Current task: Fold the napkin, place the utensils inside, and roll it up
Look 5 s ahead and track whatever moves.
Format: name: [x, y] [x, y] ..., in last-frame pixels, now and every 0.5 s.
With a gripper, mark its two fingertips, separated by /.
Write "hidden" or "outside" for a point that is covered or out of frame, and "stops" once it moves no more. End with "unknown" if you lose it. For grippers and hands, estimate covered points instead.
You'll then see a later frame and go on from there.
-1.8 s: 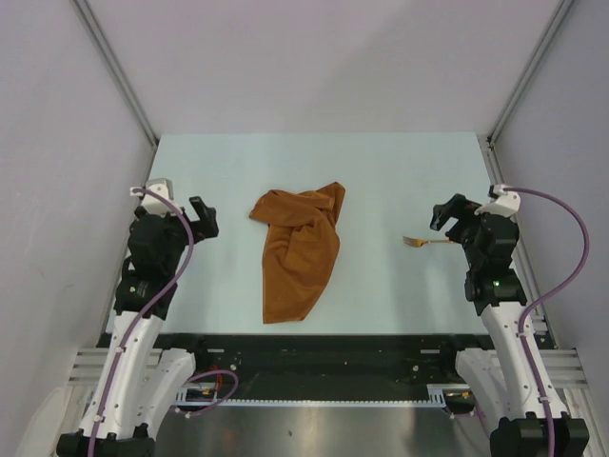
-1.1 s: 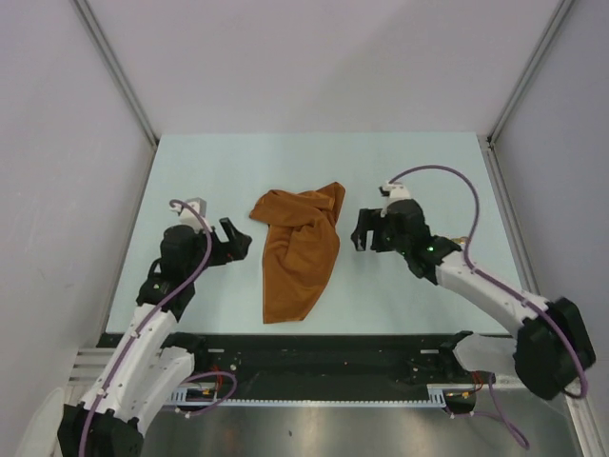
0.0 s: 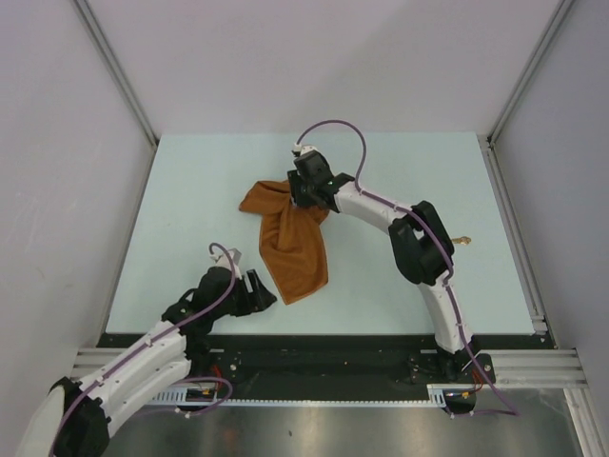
orange cloth napkin: [291, 233] [292, 232] [292, 232] [292, 232] [292, 232] [292, 230] [285, 224] [274, 217] [269, 215] [269, 211] [274, 215]
robot's left gripper: [255, 302]/[274, 297] [270, 295]/[291, 294] [275, 294]/[296, 296] [276, 295]/[296, 296] [277, 299]/[296, 300] [286, 293]/[286, 293] [236, 234]/[236, 234] [203, 216]/[203, 216] [204, 216]/[204, 216] [209, 220]/[209, 220] [206, 222]/[206, 222]
robot's right gripper: [294, 202]/[305, 199] [322, 222]/[340, 219] [333, 226]/[351, 225] [334, 229]/[351, 228] [333, 230]/[350, 230] [334, 240]/[351, 239] [322, 267]/[339, 264] [277, 269]/[294, 265] [267, 249]/[287, 245] [282, 233]/[282, 233] [314, 204]/[318, 203]

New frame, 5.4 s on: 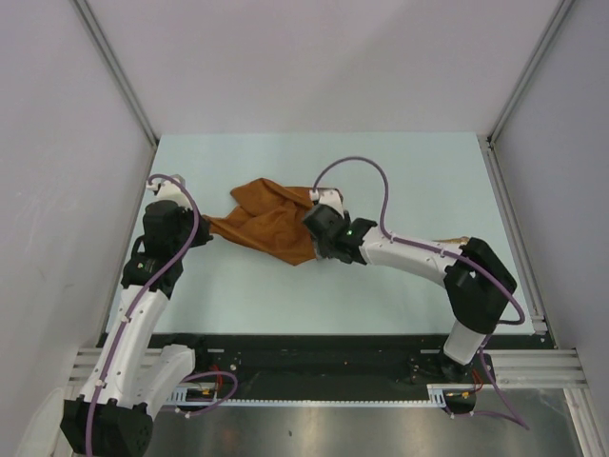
orange cloth napkin: [279, 219] [279, 219] [281, 222] [286, 226] [288, 229] [288, 228] [288, 228] [280, 214] [265, 188] [263, 201] [284, 230]
robot's left gripper: [206, 222]/[206, 222] [206, 222]/[206, 222] [206, 223]/[206, 223] [206, 222]/[206, 222] [206, 223]/[206, 223] [206, 223]/[206, 223] [207, 223]/[207, 223] [206, 223]/[206, 223] [158, 152]/[158, 152] [88, 132]/[88, 132] [197, 159]/[198, 159]
robot's right gripper: [323, 248]/[341, 242] [315, 268]/[333, 263] [319, 250]/[320, 250] [346, 227]/[346, 227] [352, 291]/[372, 285] [349, 288]/[364, 285] [347, 282]/[356, 281] [359, 279]/[359, 279] [374, 176]/[374, 176] [380, 135]/[380, 135] [372, 127]/[372, 127]

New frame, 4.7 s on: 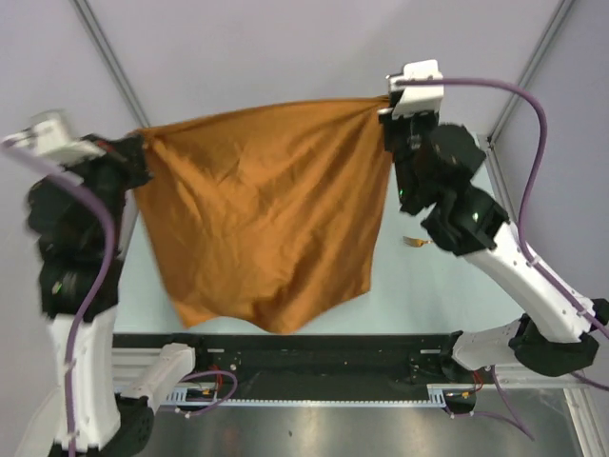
orange cloth napkin: [265, 208] [292, 240] [290, 240] [289, 240] [289, 240] [291, 237] [292, 235] stops
robot's left gripper: [139, 131]/[139, 131] [196, 169]/[220, 158] [191, 151]/[218, 139] [178, 207]/[209, 197] [149, 213]/[182, 200] [152, 212]/[185, 199] [154, 212]/[187, 199] [157, 211]/[190, 199] [162, 211]/[194, 199] [166, 211]/[198, 199] [167, 211]/[199, 199]
robot's right gripper: [398, 98]/[398, 98] [354, 151]/[369, 149] [346, 172]/[368, 172] [264, 288]/[283, 271] [230, 318]/[241, 299] [223, 310]/[228, 301] [231, 292]/[231, 292] [247, 263]/[249, 262] [249, 252]/[264, 244] [223, 283]/[236, 264] [234, 272]/[244, 256]

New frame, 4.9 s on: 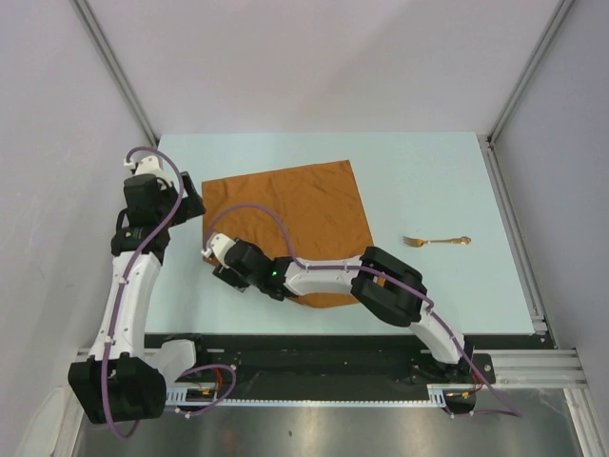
orange cloth napkin: [293, 232] [293, 232] [293, 232] [293, 232] [293, 232] [292, 234] [291, 235] [300, 230] [308, 224] [311, 218] [312, 216]
robot's left gripper: [167, 211]/[199, 199] [167, 211]/[199, 199] [170, 210]/[202, 200] [173, 209]/[204, 199] [174, 210]/[205, 200] [174, 210]/[205, 200] [174, 210]/[205, 200] [176, 210]/[207, 200] [182, 214]/[212, 204] stops
robot's right gripper: [234, 274]/[245, 257] [238, 264]/[246, 253] [245, 251]/[256, 241] [249, 242]/[259, 234] [253, 239]/[257, 236] [252, 241]/[252, 241] [240, 253]/[240, 253] [263, 227]/[263, 227] [296, 186]/[296, 186] [320, 168]/[320, 168] [333, 169]/[333, 169]

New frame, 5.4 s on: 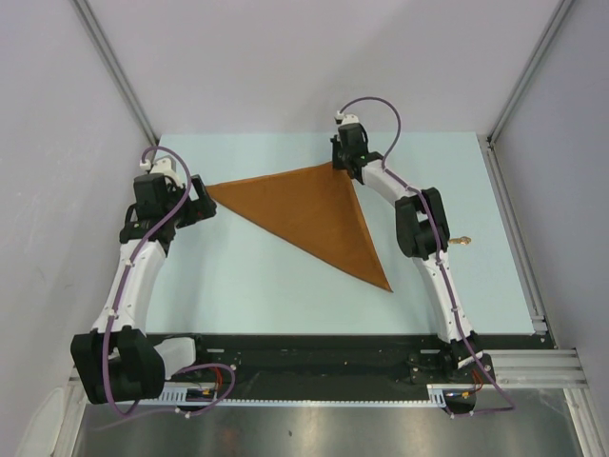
gold fork: [437, 241] [437, 241] [437, 241] [437, 241] [437, 241] [437, 241] [429, 238] [381, 230] [307, 244] [292, 245] [280, 243]
robot's left gripper: [183, 214]/[213, 204] [183, 214]/[213, 205] [184, 214]/[213, 205] [187, 214]/[216, 204] [194, 210]/[222, 201] [194, 209]/[222, 201] [194, 209]/[222, 201] [204, 211]/[229, 202] [260, 225]/[277, 214] [290, 242]/[301, 234] [296, 238]/[296, 238]
robot's right gripper: [337, 160]/[337, 160] [343, 163]/[343, 163] [344, 156]/[344, 156] [343, 182]/[364, 177] [387, 222]/[411, 219] [397, 244]/[414, 243] [411, 240]/[412, 240] [365, 229]/[365, 229] [308, 252]/[308, 252] [288, 263]/[288, 263] [287, 267]/[287, 267]

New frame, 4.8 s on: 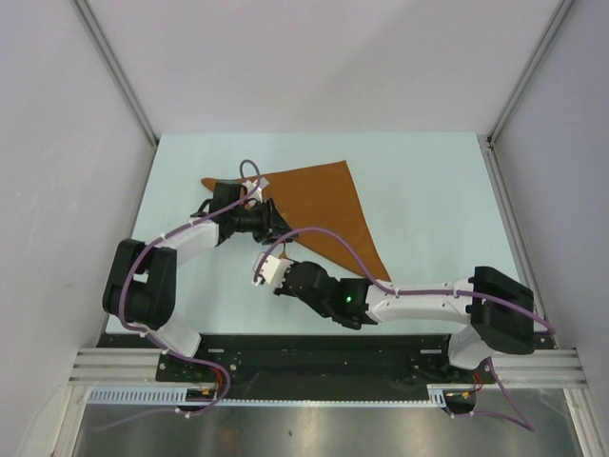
gold fork: [284, 246] [275, 239] [268, 237] [264, 236] [264, 236] [277, 228] [295, 216] stops
robot's left gripper: [293, 239]/[298, 236] [292, 234]/[292, 234] [274, 225]/[274, 225] [267, 224]/[267, 224] [270, 227]/[270, 227] [266, 234]/[277, 221] [231, 217]/[249, 202] [225, 212]/[248, 202] stops
robot's right gripper: [287, 266]/[287, 266] [284, 277]/[293, 258] [292, 220]/[312, 208] [270, 252]/[283, 241] [264, 251]/[276, 241] [273, 239]/[273, 239] [300, 226]/[300, 226] [297, 231]/[297, 231] [299, 226]/[299, 226] [297, 227]/[300, 223] [311, 227]/[323, 218]

